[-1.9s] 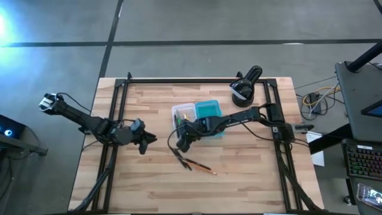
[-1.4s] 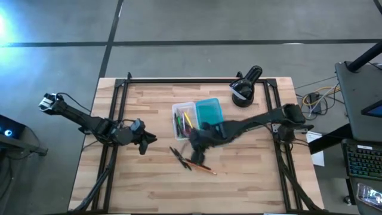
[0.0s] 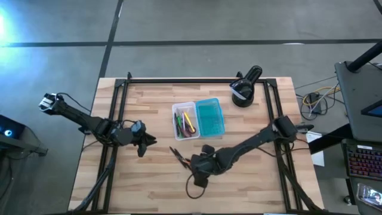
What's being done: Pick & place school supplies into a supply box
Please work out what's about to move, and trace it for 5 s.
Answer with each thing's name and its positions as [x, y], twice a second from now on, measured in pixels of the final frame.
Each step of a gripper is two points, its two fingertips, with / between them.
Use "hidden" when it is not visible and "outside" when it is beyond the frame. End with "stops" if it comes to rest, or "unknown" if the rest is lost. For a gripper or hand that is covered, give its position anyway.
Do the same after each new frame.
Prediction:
robot's right gripper: [196, 170]/[197, 164] [191, 170]/[192, 163] [192, 167]/[193, 163] [193, 168]/[194, 162] [194, 167]/[195, 162] [195, 168]/[196, 163] [195, 170]/[195, 165] [196, 168]/[197, 164] [198, 163]/[198, 162] [190, 140]/[190, 140] [185, 115]/[185, 115]

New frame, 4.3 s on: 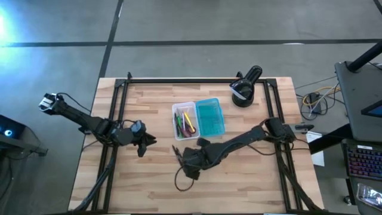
black pen: hidden hidden hidden [200, 162] hidden [200, 162] [196, 151] [189, 134] [189, 128] [189, 124] [189, 124]
robot's left gripper: [156, 139]/[157, 141] [156, 139]/[157, 141] [156, 139]/[157, 141] [156, 139]/[157, 141] [156, 139]/[157, 141] [156, 139]/[157, 141] [156, 139]/[157, 141] [156, 138]/[157, 140] [156, 138]/[157, 140] [157, 138]/[158, 141] [164, 153]/[163, 156]
robot's right gripper: [192, 158]/[192, 157] [183, 118]/[183, 118] [184, 119]/[186, 118] [183, 136]/[185, 130] [195, 169]/[197, 161] [196, 166]/[197, 159] [199, 161]/[199, 161] [186, 131]/[186, 131] [184, 128]/[188, 125] [187, 167]/[191, 163] [199, 166]/[204, 162]

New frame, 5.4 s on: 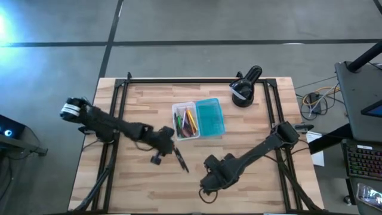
black pen: [183, 160] [182, 158] [181, 156] [181, 149] [183, 126] [184, 121] stops
black pen: [178, 157] [178, 157] [177, 157] [177, 158] [175, 159] [175, 159] [175, 159] [175, 159] [175, 159] [175, 158] [179, 141]
robot's left gripper: [174, 150]/[173, 153] [176, 147]/[174, 149] [177, 148]/[175, 151] [174, 150]/[174, 150] [188, 128]/[188, 128] [182, 129]/[183, 129] [174, 152]/[173, 155] [171, 150]/[170, 153] [172, 154]/[170, 158] [171, 156]/[170, 157] [179, 150]/[179, 151]
robot's right gripper: [213, 173]/[218, 169] [224, 176]/[228, 171] [233, 165]/[238, 161] [235, 162]/[240, 158] [231, 158]/[237, 155] [229, 157]/[234, 153] [227, 158]/[232, 155] [226, 156]/[231, 153] stops

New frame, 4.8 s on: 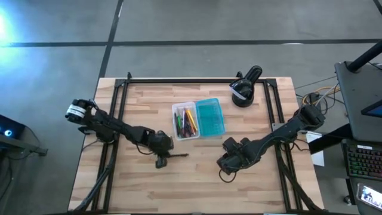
black pen: [175, 155] [185, 119] [186, 124] stops
robot's left gripper: [170, 157]/[170, 158] [185, 125]/[185, 125] [182, 127]/[184, 127] [179, 115]/[179, 116] [161, 118]/[161, 119] [143, 121]/[142, 123] [141, 115]/[140, 117] [136, 113]/[136, 115] [141, 117]/[141, 118] [151, 126]/[151, 127] [151, 122]/[150, 123]
robot's right gripper: [226, 155]/[230, 151] [226, 155]/[230, 151] [225, 153]/[230, 149] [223, 155]/[228, 151] [191, 152]/[193, 147] [205, 138]/[205, 133] [230, 129]/[228, 125] [241, 127]/[239, 122] [242, 127]/[239, 124] [251, 122]/[247, 119] [252, 115]/[249, 112]

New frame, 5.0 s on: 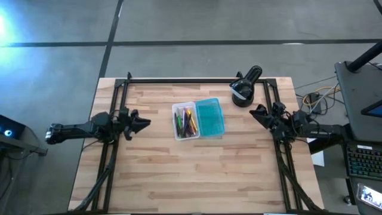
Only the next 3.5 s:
robot's right gripper: [252, 115]/[249, 112] [252, 112]/[249, 109] [252, 112]/[249, 109] [250, 115]/[248, 110] [242, 126]/[242, 120] stops

